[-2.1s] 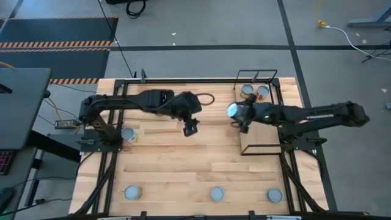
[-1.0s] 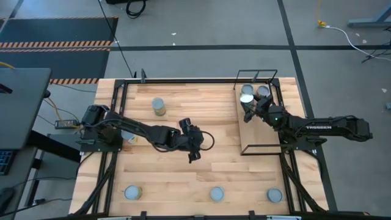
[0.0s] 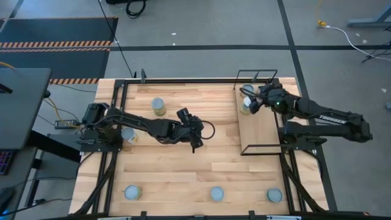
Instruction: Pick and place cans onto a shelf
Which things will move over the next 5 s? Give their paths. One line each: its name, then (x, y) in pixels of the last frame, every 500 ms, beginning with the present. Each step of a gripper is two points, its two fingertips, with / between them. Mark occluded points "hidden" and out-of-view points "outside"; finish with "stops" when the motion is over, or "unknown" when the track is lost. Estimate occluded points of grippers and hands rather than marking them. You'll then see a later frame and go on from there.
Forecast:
robot's left gripper: (198, 119)/(202, 128) (199, 119)/(203, 129) (199, 120)/(203, 129) (199, 121)/(203, 130) (199, 121)/(203, 130) (199, 121)/(203, 130) (200, 128)/(203, 138) (198, 138)/(200, 148) (173, 116)/(179, 123) (153, 107)/(166, 114) (146, 104)/(159, 108)
robot's right gripper: (248, 95)/(259, 87) (252, 95)/(252, 94) (249, 100)/(249, 100) (249, 100)/(249, 100) (264, 95)/(264, 95) (262, 97)/(263, 97) (265, 98)/(265, 98) (266, 95)/(267, 96) (260, 81)/(260, 81) (240, 93)/(243, 87) (232, 102)/(235, 89)

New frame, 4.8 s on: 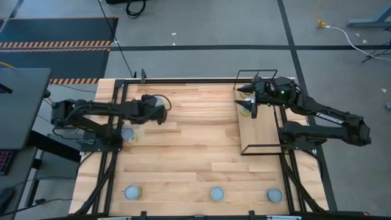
green-label can: (158, 106) (158, 106) (158, 105) (161, 104) (175, 112) (195, 125) (206, 133) stops
robot's left gripper: (147, 104)/(160, 109) (150, 100)/(162, 105) (148, 97)/(161, 101) (156, 98)/(167, 101) (185, 109)/(193, 116) (208, 124)/(210, 137) (207, 124)/(209, 138) (189, 118)/(193, 133) (192, 118)/(198, 132) (190, 119)/(195, 133) (161, 105)/(170, 119)
robot's right gripper: (234, 101)/(237, 90) (231, 103)/(234, 89) (230, 103)/(234, 90) (231, 104)/(234, 91) (229, 112)/(230, 97) (221, 129)/(219, 113) (212, 137)/(209, 121) (204, 139)/(202, 123) stops

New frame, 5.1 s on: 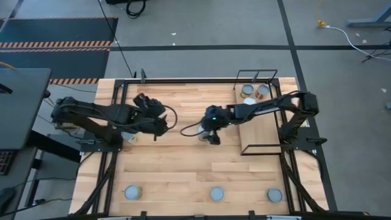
green-label can: (205, 133) (216, 122) (238, 107) (256, 105) (268, 105) stops
robot's left gripper: (157, 102)/(167, 115) (155, 102)/(164, 115) (155, 102)/(165, 114) (164, 102)/(174, 116) (183, 108)/(190, 123) (191, 105)/(199, 121) (192, 117)/(196, 133) (185, 143)/(187, 161) (176, 153)/(178, 172) (172, 144)/(177, 160) (136, 125)/(147, 137)
robot's right gripper: (203, 138)/(201, 124) (203, 137)/(201, 125) (233, 112)/(235, 99) (268, 96)/(279, 88) (264, 105)/(274, 98) (264, 102)/(275, 98) (260, 104)/(271, 103) (261, 104)/(274, 102) (260, 101)/(274, 101) (265, 90)/(280, 88) (257, 82)/(270, 75)

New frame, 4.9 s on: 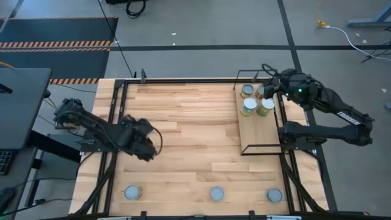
white and yellow can: hidden hidden hidden (129, 137) hidden hidden hidden (174, 141) (172, 140) (169, 139) (169, 139)
robot's left gripper: (139, 124)/(148, 137) (127, 126)/(139, 133) (134, 131)/(140, 133) (131, 134)/(135, 136) (128, 138)/(132, 140) (131, 139)/(132, 140) (164, 137)/(164, 138) (172, 141)/(172, 142) (170, 141)/(171, 144) (169, 132)/(171, 143) (153, 130)/(156, 140)
robot's right gripper: (261, 80)/(274, 74) (244, 96)/(254, 86) (232, 101)/(241, 89) (219, 109)/(227, 95) (215, 108)/(222, 95) (216, 109)/(222, 95) (210, 120)/(208, 103) (200, 134)/(196, 118) (187, 139)/(184, 122) (186, 145)/(182, 128) (171, 149)/(169, 133)

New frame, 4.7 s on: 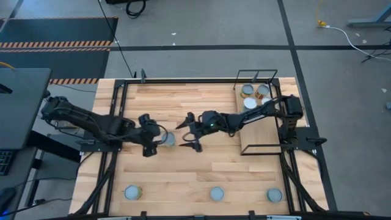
white and yellow can: (169, 139) (170, 138) (172, 137) (173, 136) (180, 126) (210, 110) (242, 118) (245, 119) (245, 123) (247, 121) (247, 120)
robot's left gripper: (160, 129)/(162, 140) (158, 134)/(161, 143) (165, 130)/(167, 138) (163, 127)/(166, 136) (162, 127)/(165, 136) (158, 128)/(161, 136) (159, 125)/(163, 134) (164, 121)/(168, 130) (165, 122)/(168, 131) (171, 129)/(173, 137) (174, 126)/(175, 136)
robot's right gripper: (179, 146)/(176, 129) (169, 147)/(168, 131) (171, 144)/(170, 129) (171, 142)/(171, 129) (174, 134)/(174, 122) (206, 112)/(207, 99) (241, 124)/(241, 112) (241, 122)/(243, 111) (241, 126)/(244, 115) (243, 123)/(247, 113) (243, 123)/(247, 113)

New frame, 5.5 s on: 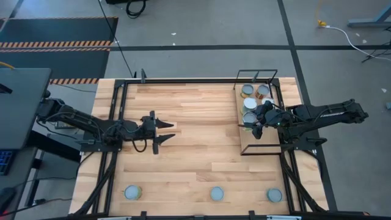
robot's left gripper: (174, 125)/(175, 134) (174, 126)/(175, 135) (174, 126)/(175, 135) (174, 126)/(175, 135) (174, 126)/(175, 135) (174, 126)/(175, 134) (174, 126)/(175, 134) (174, 126)/(175, 135) (172, 137)/(172, 146) (127, 195)/(128, 196) (112, 216)/(112, 216)
robot's right gripper: (245, 123)/(249, 113) (246, 120)/(252, 112) (244, 126)/(250, 117) (247, 125)/(254, 115) (254, 119)/(260, 112) (254, 121)/(254, 121) (250, 123)/(250, 123) (252, 124)/(253, 123) (246, 113)/(246, 113) (234, 109)/(234, 109) (233, 116)/(233, 116)

